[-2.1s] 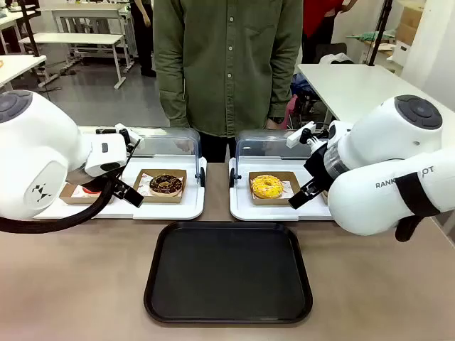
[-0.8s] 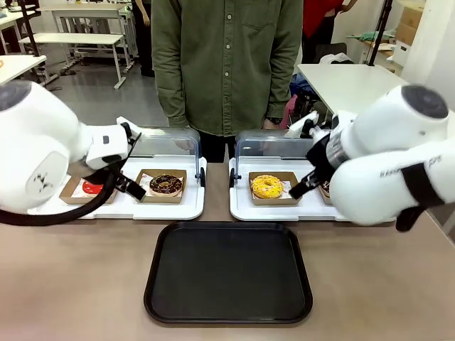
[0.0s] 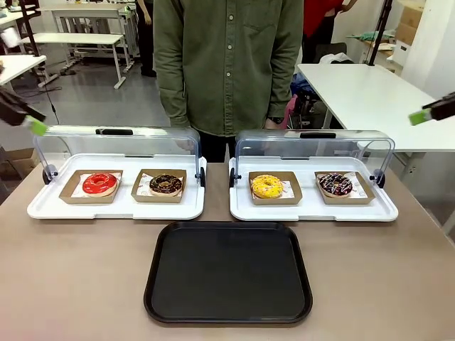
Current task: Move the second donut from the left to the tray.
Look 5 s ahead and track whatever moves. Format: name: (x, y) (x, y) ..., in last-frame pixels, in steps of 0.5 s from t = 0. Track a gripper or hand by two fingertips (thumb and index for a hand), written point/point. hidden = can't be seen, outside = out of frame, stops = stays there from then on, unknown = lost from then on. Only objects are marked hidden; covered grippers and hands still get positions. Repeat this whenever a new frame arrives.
robot's left gripper: (50, 133)/(48, 120) outside/(8, 123) (0, 138)/(11, 122) outside/(8, 123) outside/(9, 126) stops
robot's right gripper: (422, 112)/(408, 120) (449, 120)/(444, 129) outside stops

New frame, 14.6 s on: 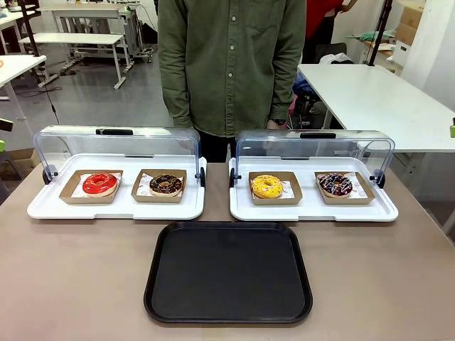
hand on the left: (195, 146)/(191, 151) (195, 146)/(192, 151) (196, 146)/(192, 151) (196, 146)/(192, 151) (196, 146)/(192, 151) (196, 146)/(192, 151) (196, 146)/(192, 151) (195, 146)/(192, 151) (188, 131)/(187, 140) (176, 110)/(176, 127) (169, 113)/(167, 133)
hand on the right: (264, 145)/(267, 153) (264, 145)/(267, 153) (264, 145)/(267, 153) (264, 145)/(267, 153) (264, 145)/(267, 153) (264, 145)/(267, 153) (264, 145)/(267, 153) (264, 145)/(267, 153) (263, 145)/(265, 153) (258, 145)/(261, 153) (250, 144)/(253, 152)

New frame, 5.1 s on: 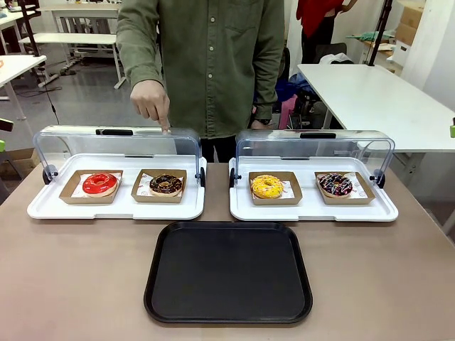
hand on the right: (249, 144)/(252, 152) (246, 142)/(249, 149) (254, 142)/(257, 150) (269, 145)/(271, 153) (274, 146)/(276, 154) (273, 146)/(275, 153) (269, 142)/(272, 149) (267, 140)/(269, 147) outside outside outside
robot's left gripper: (2, 146)/(10, 126) (2, 146)/(10, 126) (2, 146)/(10, 126) (14, 137)/(25, 115) (91, 150)/(105, 125) (131, 179)/(140, 152) (139, 190)/(147, 166) (139, 191)/(147, 166) (139, 196)/(147, 172) (140, 202)/(147, 178) (140, 204)/(146, 180)

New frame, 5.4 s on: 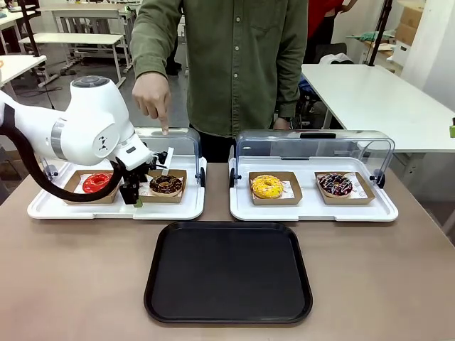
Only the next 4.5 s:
chocolate sprinkle donut in paper box: (161, 185) (161, 185) (161, 185) (162, 184) (162, 183) (162, 183) (163, 185) (165, 187) (178, 202) (209, 229)
hand on the left: (168, 111)/(166, 134) (168, 111)/(166, 134) (168, 111)/(166, 134) (177, 117)/(173, 136) (197, 131)/(191, 139) (196, 146)/(192, 151) (197, 145)/(193, 150) stops
robot's left gripper: (138, 205)/(144, 181) (140, 205)/(145, 186) (142, 203)/(145, 192) (143, 201)/(143, 199) (143, 199)/(144, 199) (143, 199)/(144, 199) (136, 189)/(136, 188) (141, 203)/(141, 202) (159, 223)/(159, 222) (188, 252)/(188, 251)

